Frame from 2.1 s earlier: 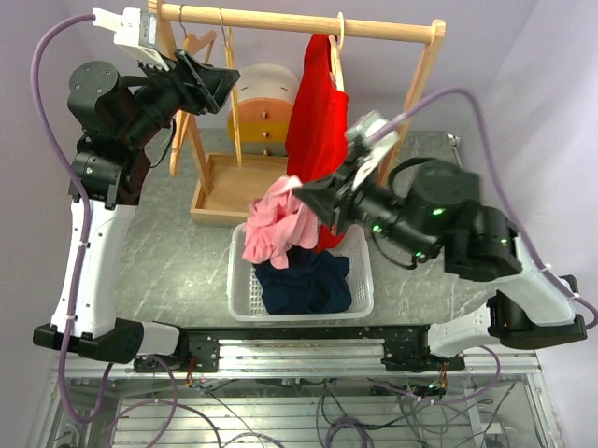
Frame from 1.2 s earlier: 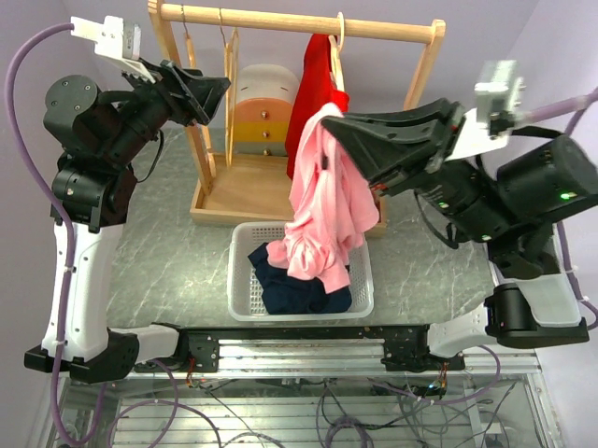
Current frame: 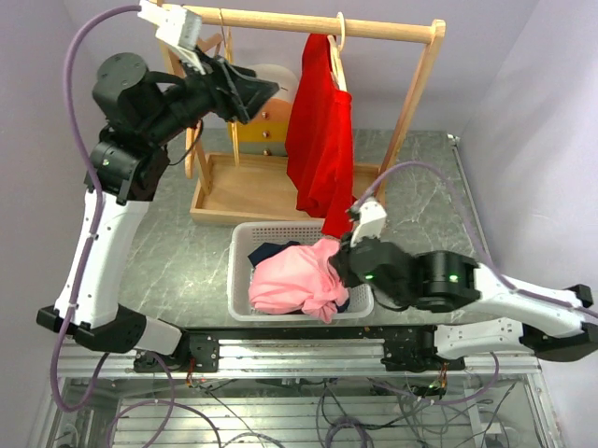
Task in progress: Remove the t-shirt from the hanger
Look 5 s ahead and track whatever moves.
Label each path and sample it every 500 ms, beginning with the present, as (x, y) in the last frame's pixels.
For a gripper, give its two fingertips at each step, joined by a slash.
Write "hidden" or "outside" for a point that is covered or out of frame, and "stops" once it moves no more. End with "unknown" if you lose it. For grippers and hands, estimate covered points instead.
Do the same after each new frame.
pink t-shirt: (299, 280) (311, 284) (316, 283) stops
red t-shirt: (321, 145) (320, 146) (320, 146) (319, 145) (317, 144) (317, 144) (317, 144) (316, 144) (311, 145) (310, 147) (316, 143)
robot's left gripper: (253, 73)/(275, 83) (306, 74)/(330, 86) (313, 60)/(343, 71) (323, 71)/(355, 79) (311, 64)/(342, 70) (310, 62)/(338, 68) (322, 59)/(353, 68) (326, 59)/(346, 65) (333, 62)/(333, 62) (331, 67)/(341, 70) (336, 71)/(339, 72)
robot's right gripper: (332, 258)/(333, 258) (327, 276)/(358, 267) (322, 249)/(353, 239) (311, 252)/(341, 242) (301, 255)/(330, 245) (300, 257)/(328, 246) (296, 261)/(324, 251) (294, 263)/(321, 252) stops

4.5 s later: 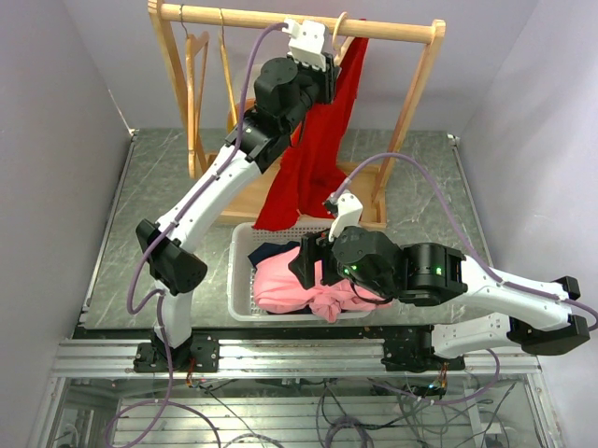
red t-shirt: (309, 147) (315, 143) (315, 140) (302, 142) (278, 174) (274, 189) (274, 193) (275, 194) (280, 195) (273, 210) (271, 220)
cream plastic hanger: (332, 65) (332, 63) (325, 64) (303, 71) (283, 109) (283, 131) (281, 141) (280, 153) (280, 163) (290, 163) (299, 140)
robot's left gripper: (330, 66)/(341, 69) (336, 71)/(339, 72) (326, 66)/(329, 67) (303, 75)/(307, 77) (284, 112)/(287, 114) (285, 133)/(288, 135) (286, 136)/(289, 137) (277, 150)/(280, 152) (274, 165)/(276, 167) (273, 173)/(276, 176) (283, 147)/(286, 149)
robot's right gripper: (291, 264)/(317, 253) (292, 265)/(318, 253) (293, 264)/(320, 252) (297, 250)/(327, 239) (318, 163)/(349, 161) (301, 130)/(330, 127) (330, 117)/(333, 117) (381, 95)/(382, 95) (383, 111)/(384, 111) (374, 138)/(375, 138) (338, 156)/(339, 156)

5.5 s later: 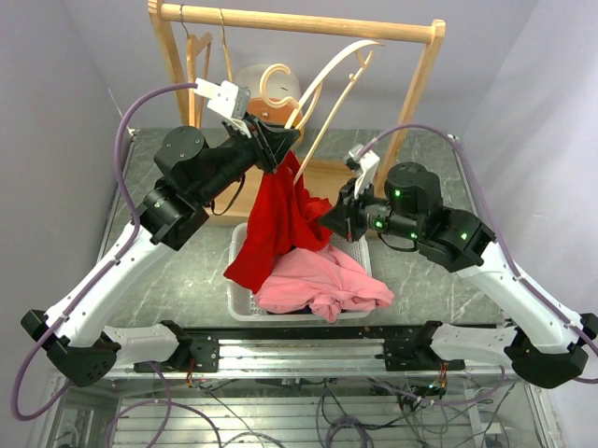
red t-shirt: (277, 224) (278, 226) (280, 228) (279, 232) (274, 247) (276, 255) (285, 250) (347, 224) (355, 215) (390, 221) (359, 234)
cream plastic hanger: (306, 119) (307, 118) (307, 120) (300, 131) (292, 149) (291, 143) (285, 131) (280, 128) (276, 127) stops
robot's left gripper: (295, 129)/(298, 130) (295, 125)/(298, 127) (296, 129)/(299, 130) (289, 133)/(292, 134) (279, 164)/(282, 165) (282, 143)/(285, 144) (278, 129)/(281, 130) (273, 128)/(276, 129) (269, 129)/(272, 130) stops
robot's right gripper: (318, 220)/(319, 219) (312, 228)/(327, 214) (273, 176)/(288, 160) (265, 184)/(265, 183) (242, 230)/(243, 228) (241, 281)/(241, 280) (281, 253)/(282, 251) (366, 151)/(367, 150) (387, 116)/(388, 114) (454, 99)/(455, 97) (345, 115)/(346, 113)

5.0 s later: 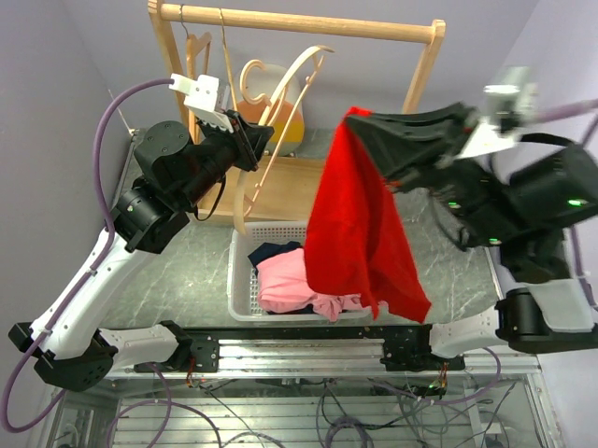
pink t-shirt: (316, 283) (316, 283) (316, 283) (316, 283) (315, 283) (313, 283) (314, 283) (314, 283) (314, 283) (307, 281) (303, 280)
red t-shirt: (360, 233) (305, 256) (310, 283) (311, 287) (312, 288) (315, 289) (315, 283) (315, 283) (315, 283) (311, 282) (307, 282)
robot's left gripper: (268, 126)/(271, 127) (268, 126)/(271, 127) (276, 129)/(280, 130) (275, 131)/(278, 132) (273, 131)/(276, 132) (272, 131)/(275, 133) (274, 127)/(277, 128) stops
robot's right gripper: (348, 114)/(350, 112) (299, 169)/(300, 168) (314, 235)/(315, 235) (315, 286)/(316, 285) (301, 285)/(305, 284) (299, 296)/(309, 294) (323, 245)/(342, 239) (353, 270)/(390, 266) (355, 291)/(391, 287) (364, 288)/(368, 287) (350, 264)/(351, 264)

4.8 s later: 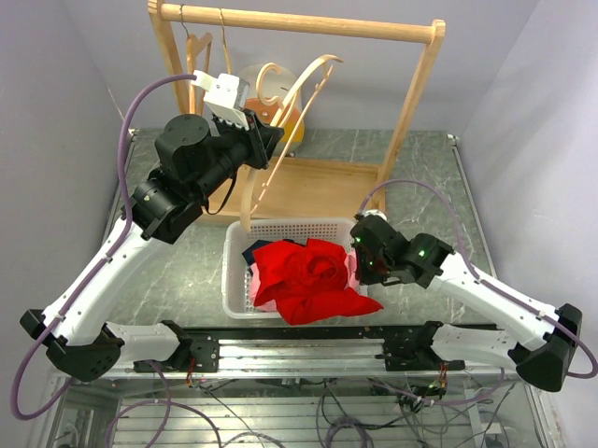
cream plastic hanger: (283, 128) (282, 128) (282, 116) (281, 100) (281, 86) (279, 74) (272, 63) (264, 69) (271, 82) (278, 86) (274, 87)
robot's left gripper: (279, 129)/(282, 130) (278, 128)/(281, 129) (282, 125)/(286, 126) (278, 91)/(282, 92) (283, 86)/(287, 86) (281, 70)/(285, 70) (274, 63)/(278, 62) (266, 68)/(280, 67) (247, 75)/(284, 74) (203, 97)/(243, 96) (135, 152)/(176, 140)
robot's right gripper: (358, 276)/(359, 276) (337, 263)/(338, 263) (328, 279)/(329, 279) (327, 279)/(330, 278) (325, 280)/(328, 279) (325, 281)/(328, 280) (331, 280)/(333, 279) (327, 270)/(341, 265) (333, 231)/(352, 224) (414, 177)/(437, 181) (447, 168)/(484, 184)

